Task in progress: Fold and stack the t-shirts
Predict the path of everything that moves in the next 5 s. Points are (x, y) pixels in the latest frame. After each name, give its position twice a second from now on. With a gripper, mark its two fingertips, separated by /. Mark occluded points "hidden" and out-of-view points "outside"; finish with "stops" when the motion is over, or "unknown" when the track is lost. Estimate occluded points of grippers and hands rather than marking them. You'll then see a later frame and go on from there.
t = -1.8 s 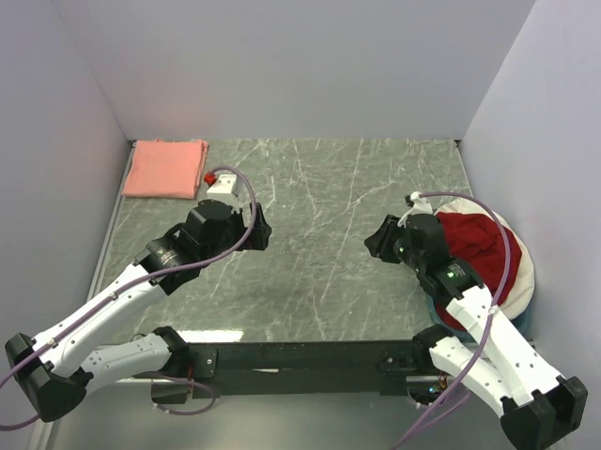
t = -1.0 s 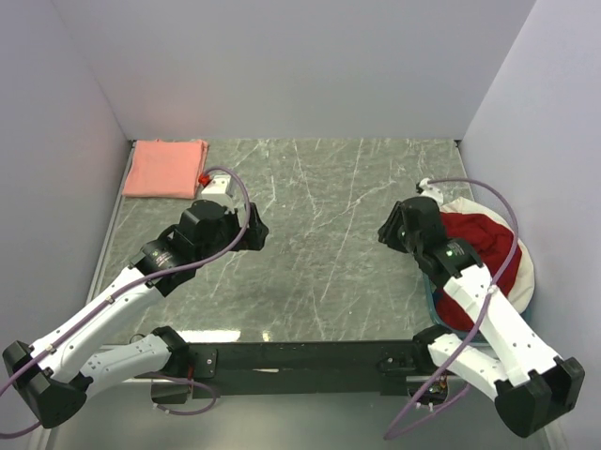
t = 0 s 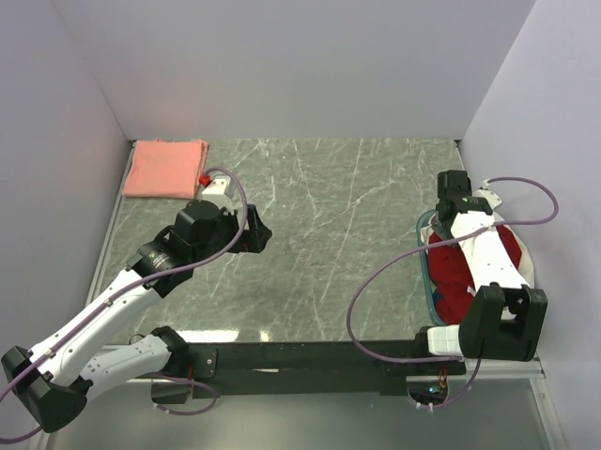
dark red t-shirt: (472, 265) (470, 254) (418, 223) (337, 192) (320, 226) (319, 241) (321, 241) (321, 241) (321, 240) (320, 238) (311, 208)
robot's left gripper: (240, 229)/(270, 232) (239, 229)/(269, 231) (234, 227)/(265, 228) (231, 230)/(262, 227) (221, 235)/(253, 232) (212, 232)/(245, 228) (235, 250)/(261, 244) (251, 254)/(270, 248) (264, 247)/(272, 245) (248, 230)/(248, 230) (210, 158)/(210, 158)
robot's right gripper: (446, 237)/(450, 240) (458, 200)/(458, 200) (404, 114)/(404, 114) (362, 90)/(362, 90) (365, 207)/(365, 207) (376, 213)/(376, 213) (386, 222)/(386, 222) (385, 220)/(385, 220) (386, 219)/(386, 219) (387, 205)/(387, 205) (389, 161)/(389, 161)

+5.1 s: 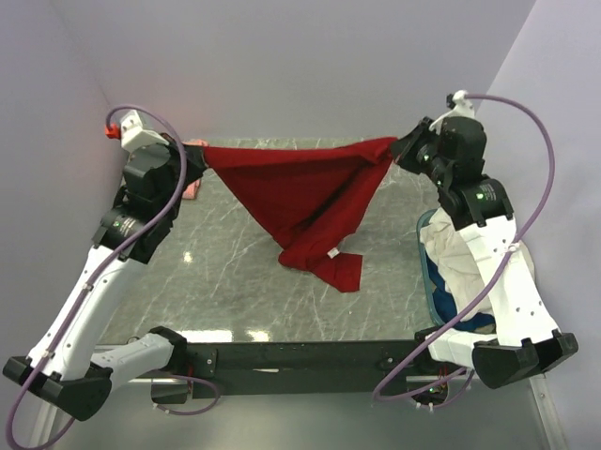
dark red t-shirt: (308, 197) (291, 153) (289, 109) (280, 160) (272, 211) (271, 213) (271, 213) (271, 213) (271, 213) (272, 216) (277, 230)
robot's left gripper: (199, 147)/(199, 147) (163, 80)/(163, 80) (132, 37)/(132, 37) (152, 195)/(152, 195) (154, 235)/(154, 235) stops
robot's right gripper: (393, 144)/(393, 144) (406, 60)/(406, 60) (411, 27)/(411, 27) (348, 240)/(351, 242) (348, 227)/(357, 230) (305, 241)/(314, 241) (246, 234)/(258, 231) (248, 243)/(257, 239) (270, 242)/(270, 242) (326, 264)/(326, 264) (334, 318)/(334, 318)

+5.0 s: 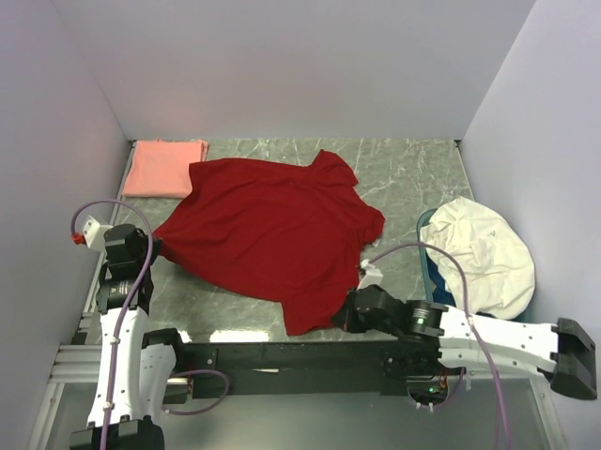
dark red t-shirt: (277, 231) (279, 236) (279, 236) (279, 236) (279, 234) (281, 225) (298, 224) (295, 230) (290, 166) (291, 139) (297, 182)
robot's left gripper: (151, 236)/(151, 236) (150, 236)/(150, 236) (151, 236)/(151, 236) (151, 235)/(151, 235) (151, 235)/(151, 235) (149, 231)/(149, 231) (113, 180)/(113, 180) (97, 129)/(97, 129) (136, 72)/(136, 72) (112, 65)/(112, 65) (181, 226)/(184, 218)
robot's right gripper: (332, 320)/(332, 320) (314, 310)/(323, 310) (358, 296)/(368, 300) (353, 293)/(362, 298) (359, 293)/(359, 293) (375, 248)/(375, 248) (446, 193)/(446, 193) (470, 146)/(470, 146) (401, 67)/(401, 67) (417, 89)/(417, 89) (374, 226)/(374, 226)

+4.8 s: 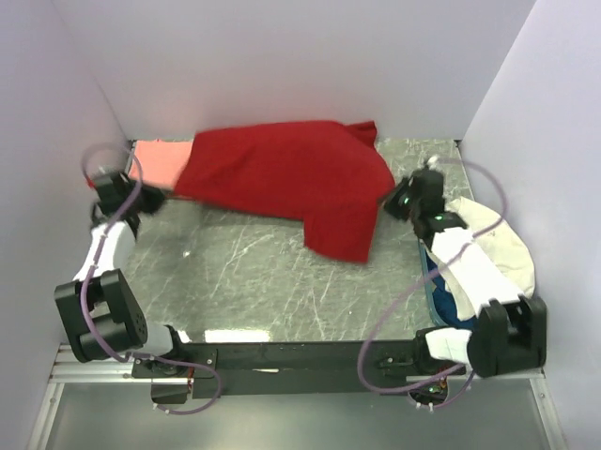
dark red t-shirt: (297, 177) (297, 191) (297, 197) (297, 197) (297, 197) (297, 199) (295, 210) (296, 217) (297, 213) (299, 208) (299, 205)
robot's left gripper: (170, 190)/(171, 189) (169, 239)/(175, 223) (173, 246)/(178, 232) (173, 241)/(177, 232) (177, 236)/(178, 232) (173, 232)/(173, 232) (159, 244)/(159, 244) (157, 254)/(157, 254) (171, 242)/(171, 242) (177, 217)/(177, 217) (179, 217)/(179, 217)
robot's right gripper: (378, 201)/(378, 201) (375, 226)/(375, 226) (375, 227)/(375, 227) (374, 226)/(374, 226) (374, 226)/(374, 226) (379, 238)/(379, 238) (387, 255)/(387, 255) (390, 266)/(390, 266) (384, 251)/(384, 251) (379, 228)/(379, 228) (382, 224)/(382, 224)

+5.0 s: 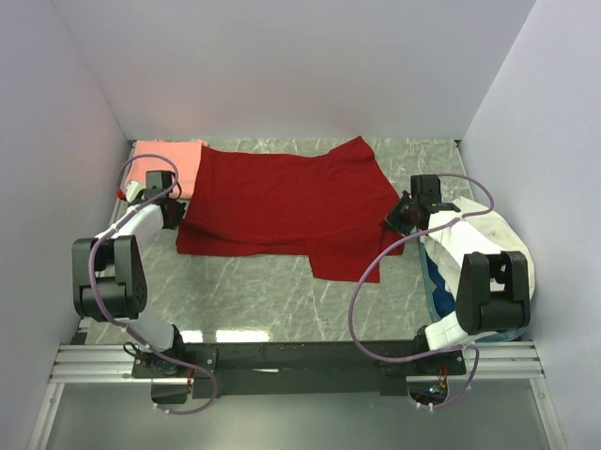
robot's left gripper: (179, 217)/(179, 217) (180, 208)/(180, 208) (183, 210)/(189, 199) (175, 221)/(184, 202) (174, 230)/(183, 211) (175, 234)/(183, 214) (176, 232)/(184, 213) (185, 226)/(194, 208) (189, 215)/(198, 197) (192, 209)/(200, 193) (193, 204)/(198, 195)
robot's right gripper: (382, 224)/(382, 224) (384, 228)/(384, 228) (379, 223)/(388, 231) (373, 240)/(383, 247) (369, 268)/(380, 275) (367, 275)/(376, 282) (364, 272)/(364, 272) (352, 207)/(352, 207) (356, 190)/(356, 190) (357, 179)/(357, 179) (362, 177)/(362, 177)

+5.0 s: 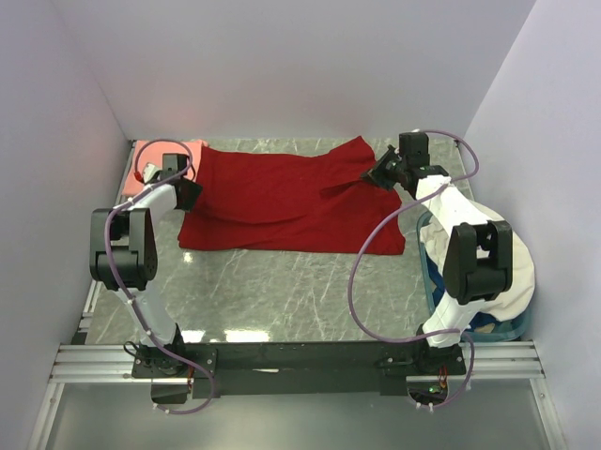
robot's left gripper: (193, 204)/(198, 194) (196, 208)/(201, 199) (192, 214)/(197, 205) (194, 211)/(196, 206) (195, 210)/(196, 209) (195, 210)/(195, 209) (193, 210)/(198, 201) (196, 211)/(197, 209) (196, 208)/(196, 208) (193, 203)/(193, 203) (192, 204)/(192, 204)
robot's right gripper: (362, 177)/(362, 177) (362, 180)/(362, 180) (360, 179)/(360, 179) (361, 179)/(361, 179) (361, 179)/(361, 179) (362, 182)/(362, 182) (361, 182)/(361, 182) (362, 183)/(362, 183) (363, 184)/(363, 184) (366, 182)/(366, 182) (373, 184)/(373, 184)

